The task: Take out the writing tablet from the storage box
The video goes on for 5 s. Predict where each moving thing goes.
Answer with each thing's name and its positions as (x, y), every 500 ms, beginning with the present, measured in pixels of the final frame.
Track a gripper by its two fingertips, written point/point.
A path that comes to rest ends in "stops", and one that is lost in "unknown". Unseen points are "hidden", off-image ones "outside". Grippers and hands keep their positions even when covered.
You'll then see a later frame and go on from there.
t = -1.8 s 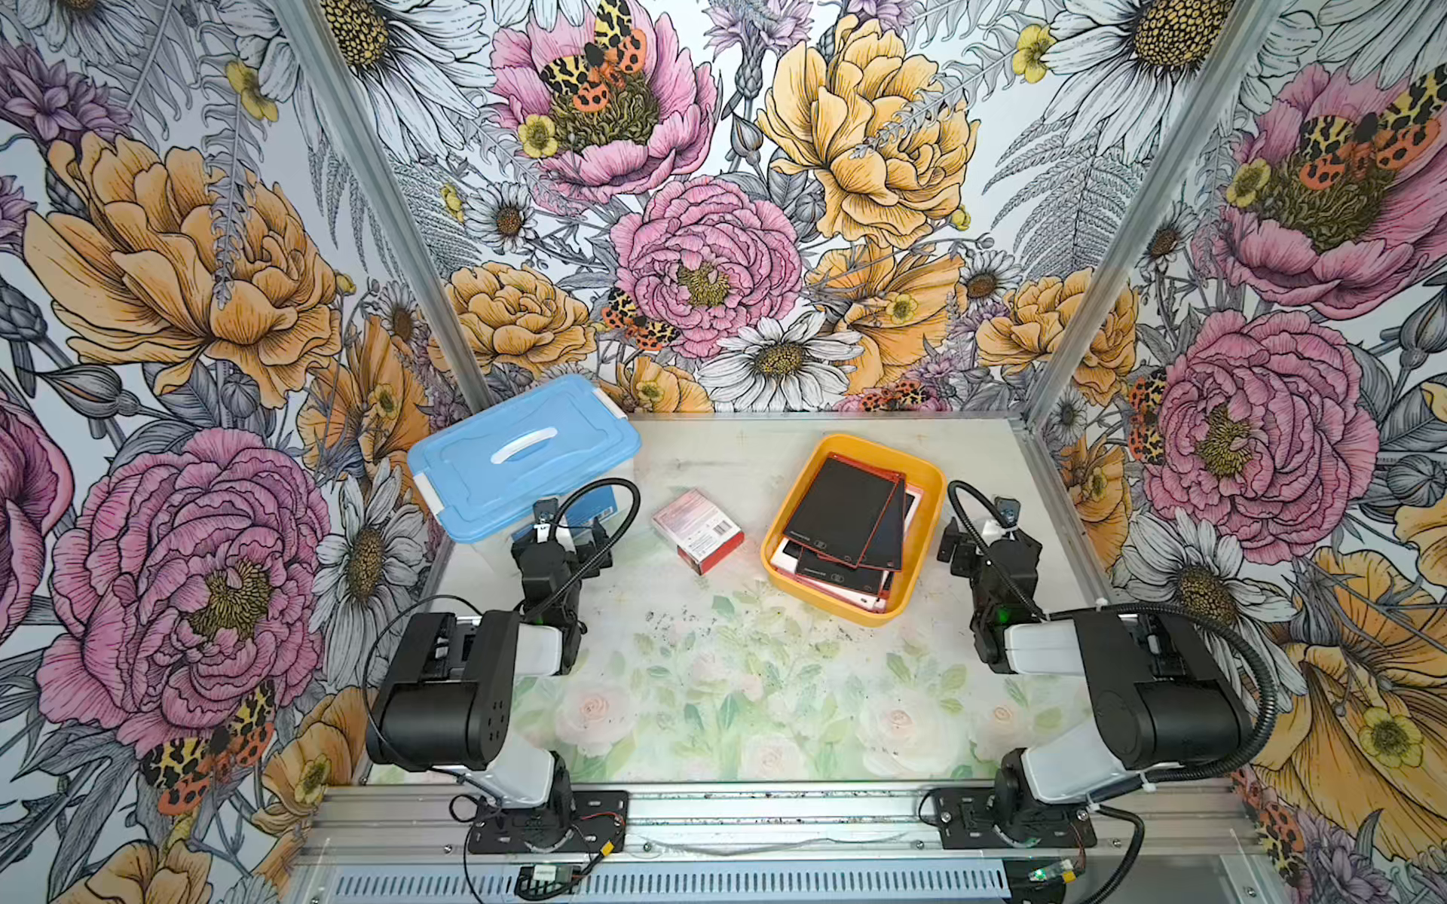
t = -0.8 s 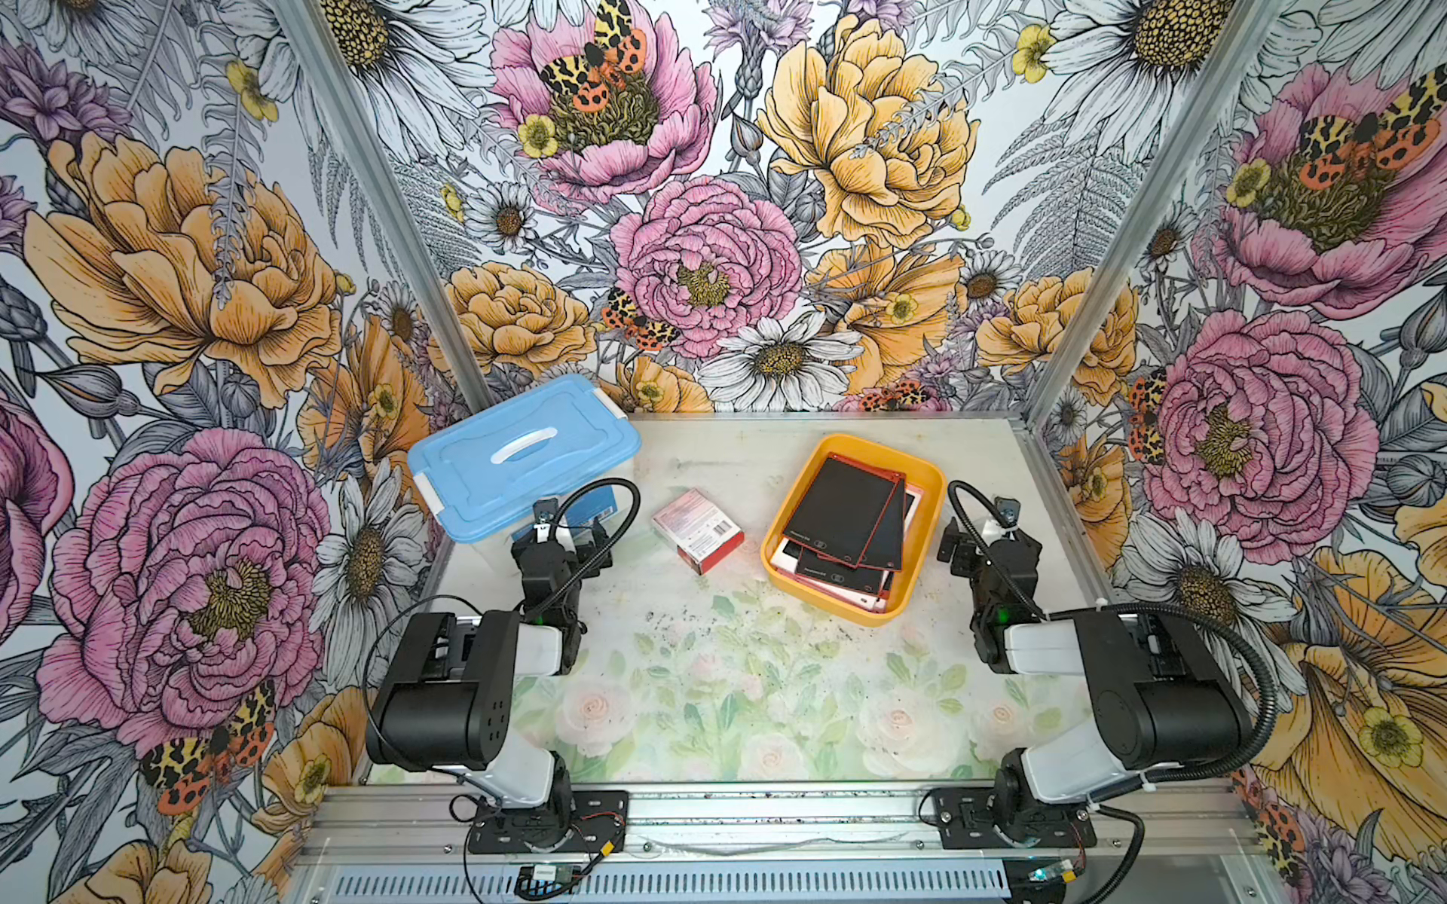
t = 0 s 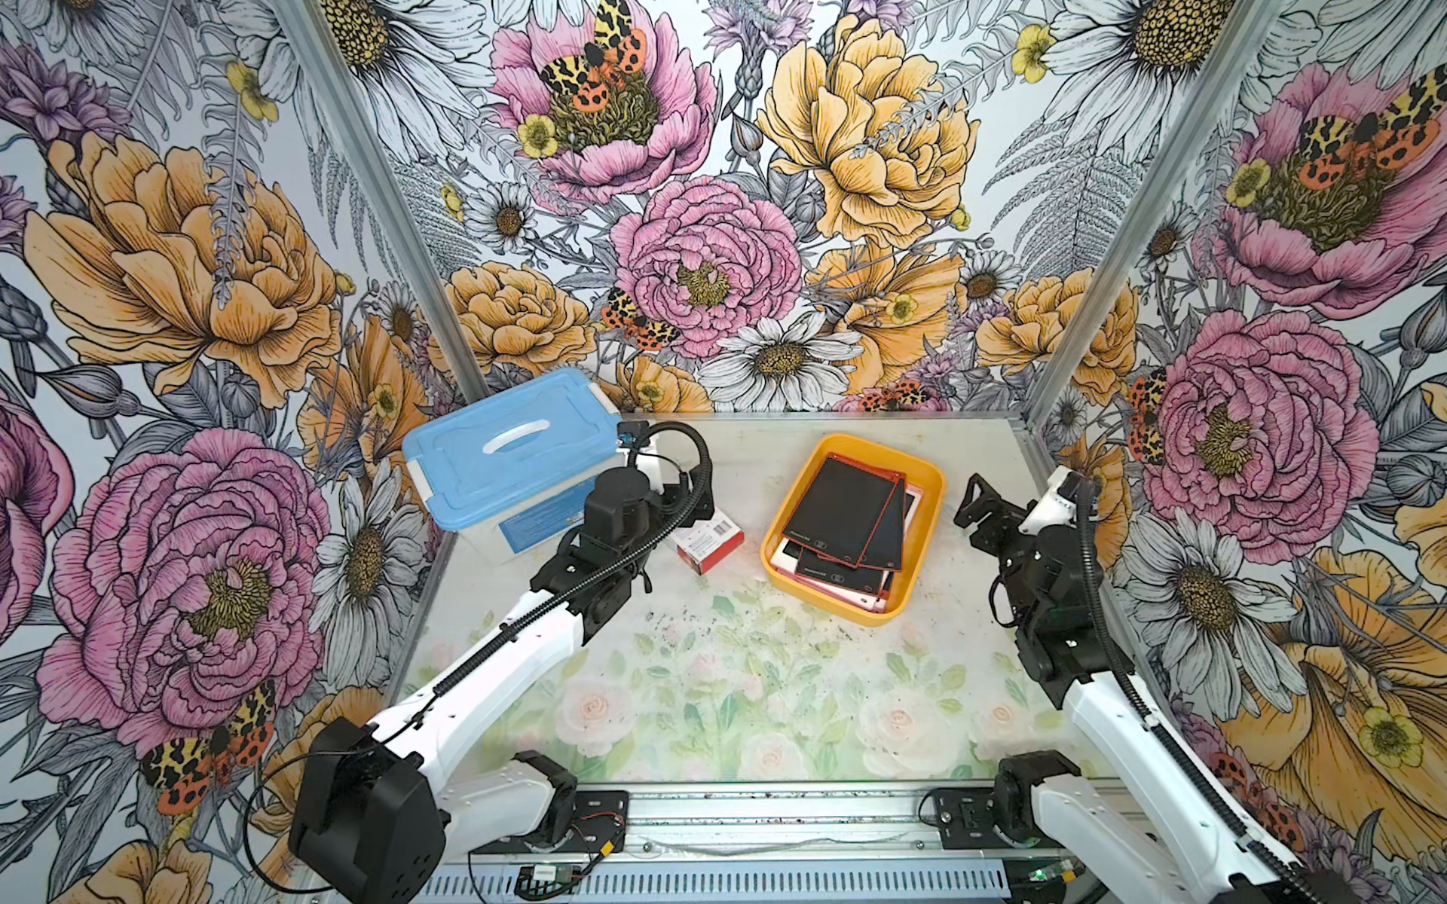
yellow storage box: (852, 529) (852, 529) (852, 529) (852, 529) (856, 522) (859, 515) (865, 492) stops
red-framed black writing tablet: (843, 508) (843, 508) (843, 508) (843, 508) (846, 503) (848, 497) (858, 476) stops
red-framed black writing tablet: (859, 518) (859, 518) (859, 518) (859, 518) (863, 512) (866, 506) (871, 487) stops
stack of red and white tablets: (846, 545) (846, 545) (846, 545) (846, 545) (849, 538) (852, 531) (859, 504) stops
robot's left gripper: (650, 464)/(709, 465) (724, 487)/(777, 483) (733, 499)/(787, 481) (739, 571)/(792, 560) (769, 605)/(816, 591) (800, 571)/(846, 552) (777, 507)/(823, 489) (803, 461)/(852, 443) (800, 488)/(841, 460) stops
robot's right gripper: (972, 478)/(1024, 504) (832, 508)/(872, 524) (901, 465)/(945, 495) (918, 464)/(971, 489) (920, 479)/(977, 499) (913, 466)/(971, 475) (911, 493)/(965, 505) (893, 456)/(945, 464) (882, 447)/(932, 453) (896, 448)/(945, 458) (912, 444)/(961, 455)

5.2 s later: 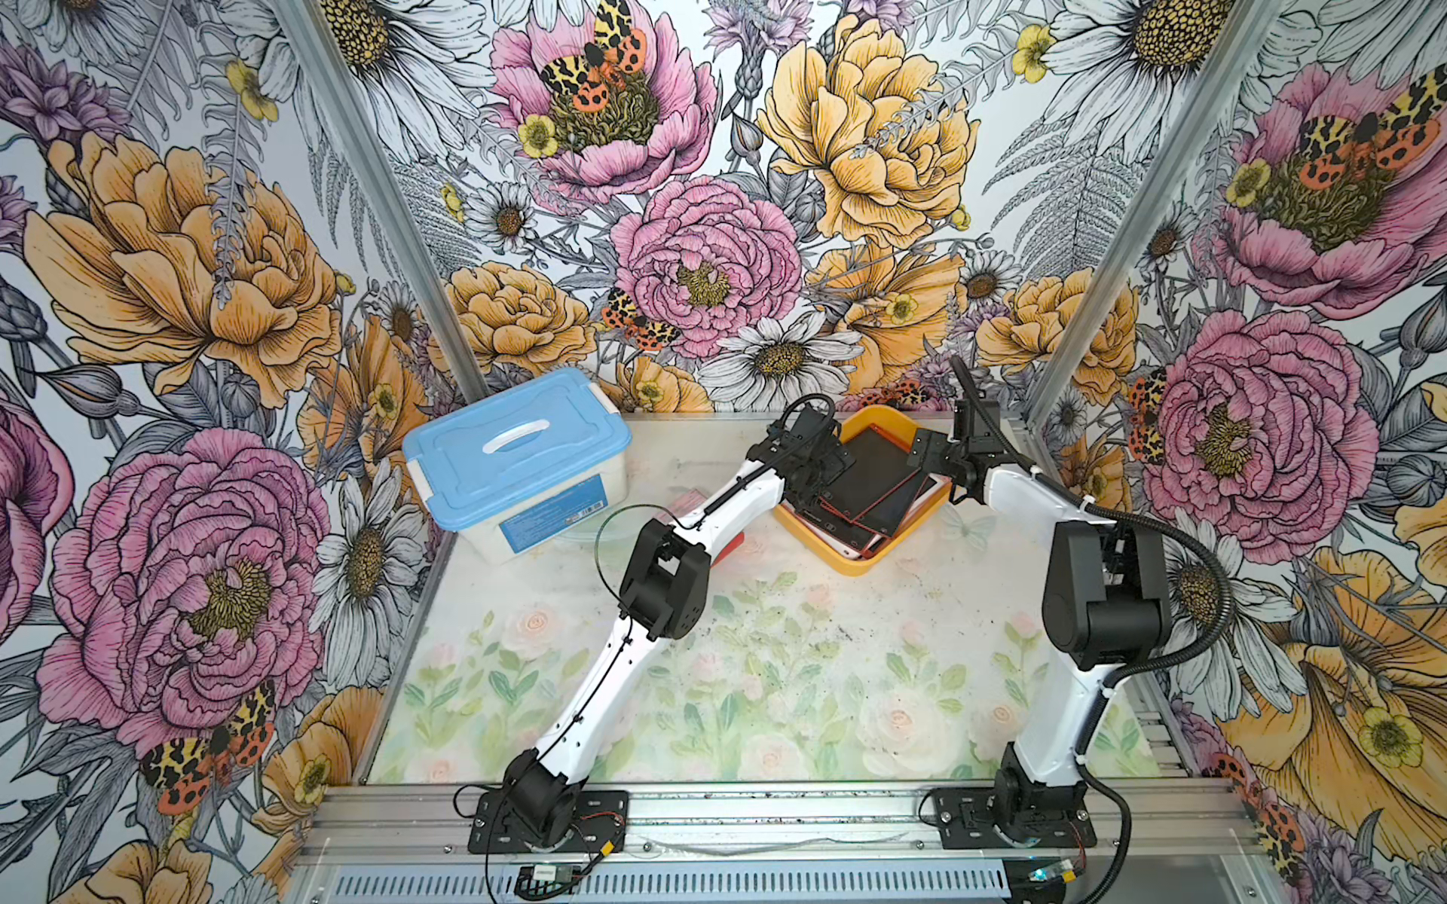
robot's left gripper: (812, 491)/(847, 459) (823, 495)/(854, 472) (826, 491)/(853, 471) (833, 469)/(858, 450) (837, 460)/(854, 447) (846, 455)/(853, 450) stops

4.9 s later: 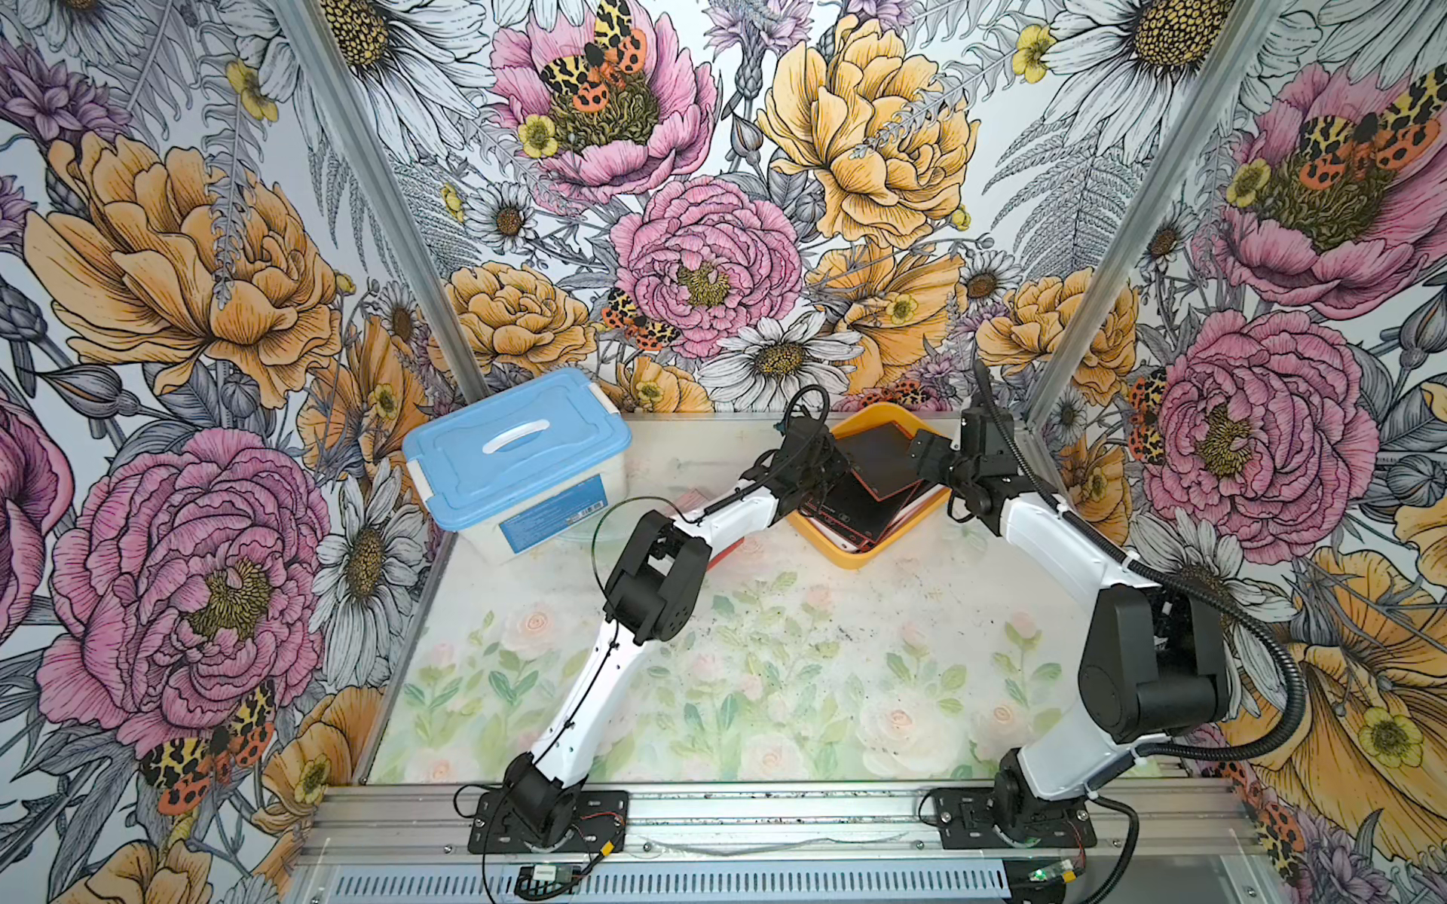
red-framed black writing tablet: (882, 461) (865, 459) (870, 499) (940, 585) (994, 636) (1035, 681) (1048, 699) stops
robot's left gripper: (851, 458)/(852, 457) (834, 454)/(836, 453) (813, 478)/(814, 477) (891, 571)/(892, 570) (951, 620)/(953, 619) (986, 660)/(988, 659) (993, 678)/(995, 677) (994, 681)/(996, 680) (996, 677)/(999, 676) (1000, 677)/(1002, 676) (980, 688)/(993, 684)
robot's right gripper: (911, 443)/(958, 461) (914, 428)/(965, 447) (909, 435)/(964, 450) (914, 460)/(975, 471) (1018, 462)/(1083, 489) (1011, 483)/(1072, 509) (1015, 493)/(1077, 520) stops

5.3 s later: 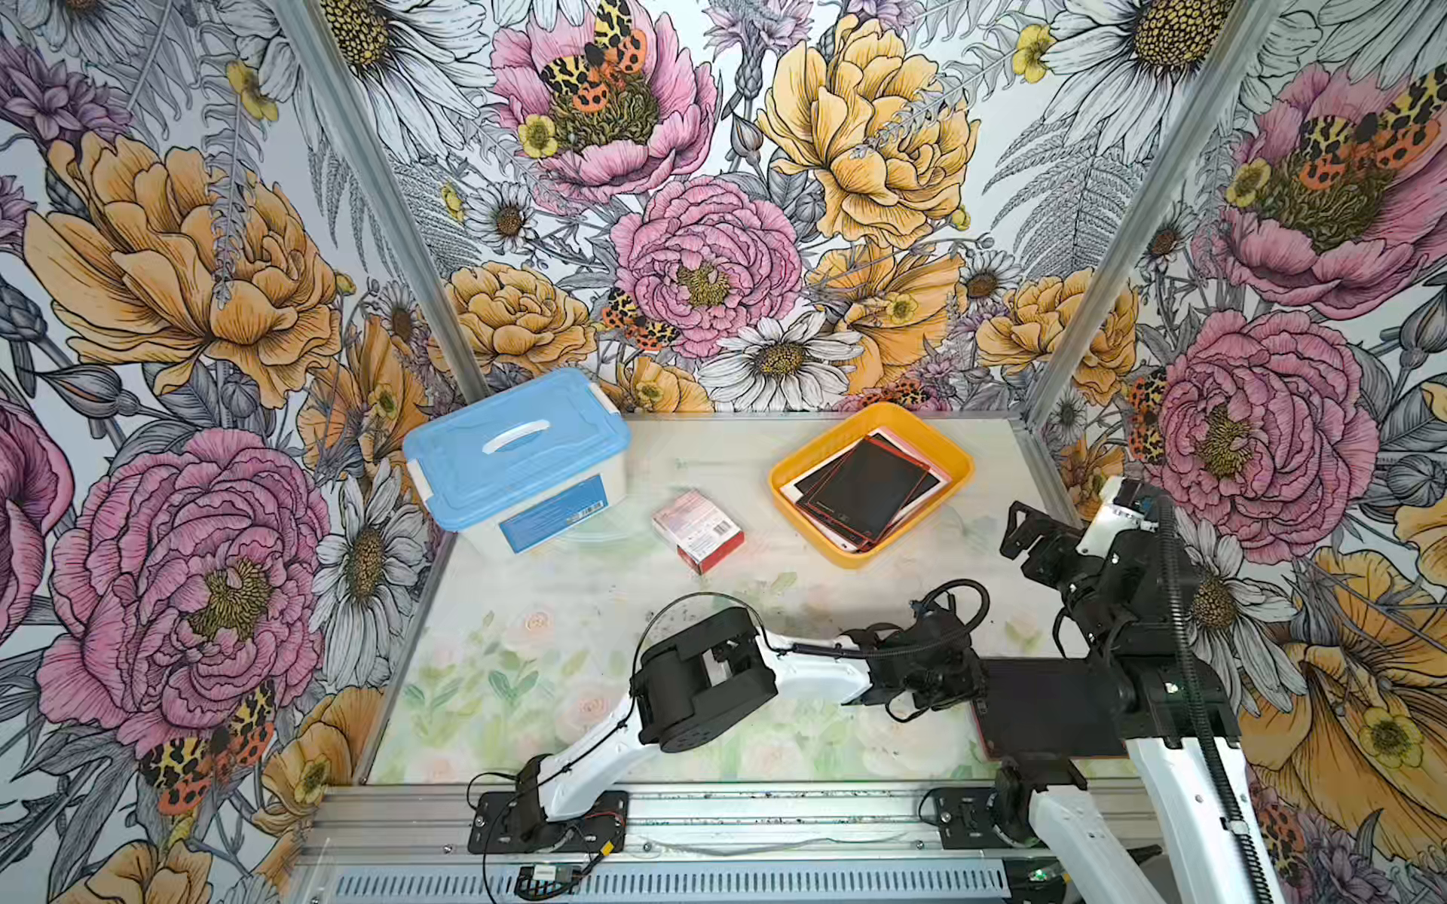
yellow storage box: (871, 484) (871, 484) (871, 484) (871, 484) (871, 484) (871, 484) (871, 484) (857, 482) (834, 479) stops
red-framed black writing tablet: (873, 484) (873, 484) (873, 484) (873, 484) (873, 484) (873, 484) (873, 484) (859, 485) (835, 483) stops
stack of red and white tablets: (866, 493) (866, 493) (866, 493) (866, 493) (866, 493) (866, 493) (866, 493) (852, 491) (830, 486) stops
robot's left gripper: (972, 692)/(996, 683) (968, 692)/(999, 683) (938, 677)/(976, 664) (890, 572)/(940, 565) (823, 492)/(872, 481) (830, 498)/(879, 486) (806, 498)/(853, 483) (775, 461)/(819, 447) (745, 435)/(787, 419) (742, 447)/(789, 433) (757, 467)/(802, 449)
robot's right gripper: (1014, 505)/(1075, 532) (1013, 506)/(1075, 533) (1007, 507)/(1068, 534) (1002, 478)/(1062, 506) (966, 447)/(1022, 466) (949, 440)/(1001, 453) (946, 460)/(993, 476) (931, 500)/(977, 516) (875, 513)/(922, 525) (878, 500)/(931, 511) (877, 471)/(932, 475)

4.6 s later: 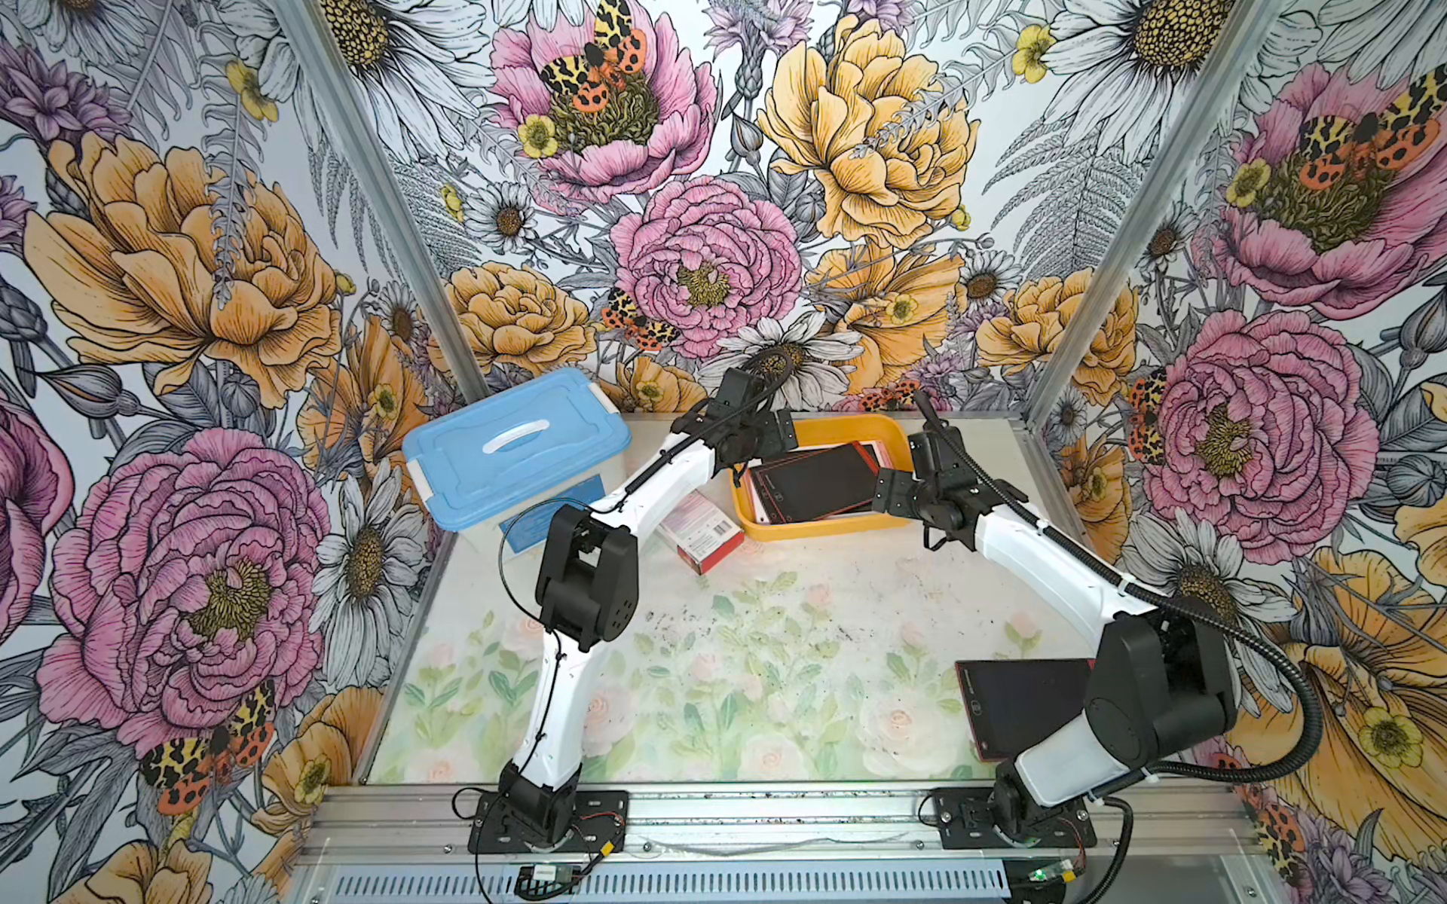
robot's left gripper: (744, 447)/(792, 432) (761, 479)/(805, 461) (767, 481)/(810, 462) (767, 479)/(811, 458) (757, 485)/(802, 466) (763, 487)/(807, 468) (791, 479)/(834, 459) (818, 473)/(856, 451) (825, 473)/(862, 450) (819, 478)/(855, 461) (815, 483)/(836, 475)

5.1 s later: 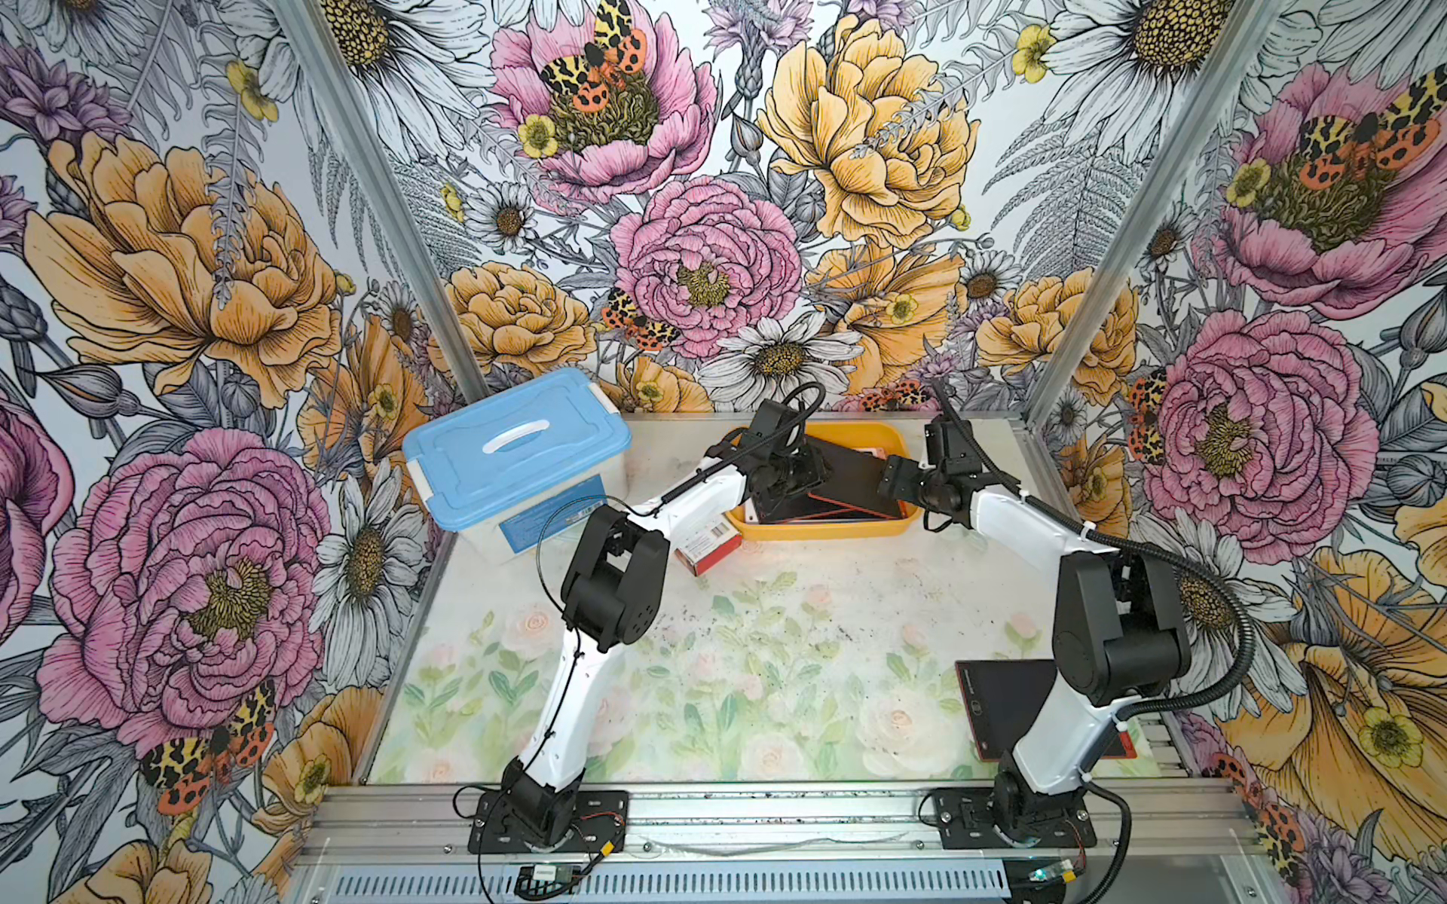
red-framed black writing tablet: (848, 477) (850, 472) (856, 469) (851, 467) (861, 459) (948, 515) (986, 549) (1011, 576) (1008, 588) stops
robot's left gripper: (816, 481)/(835, 473) (816, 475)/(824, 471) (823, 467)/(825, 465) (808, 464)/(810, 463) (824, 462)/(826, 461) (908, 520)/(910, 519) (957, 554)/(959, 553) (974, 582)/(976, 580) (962, 598)/(964, 597) stops
robot's right gripper: (883, 476)/(926, 490) (890, 473)/(934, 487) (894, 472)/(939, 487) (917, 454)/(965, 471) (933, 448)/(986, 465) (961, 447)/(1020, 464) (956, 458)/(1014, 475) (948, 469)/(1004, 484) stops

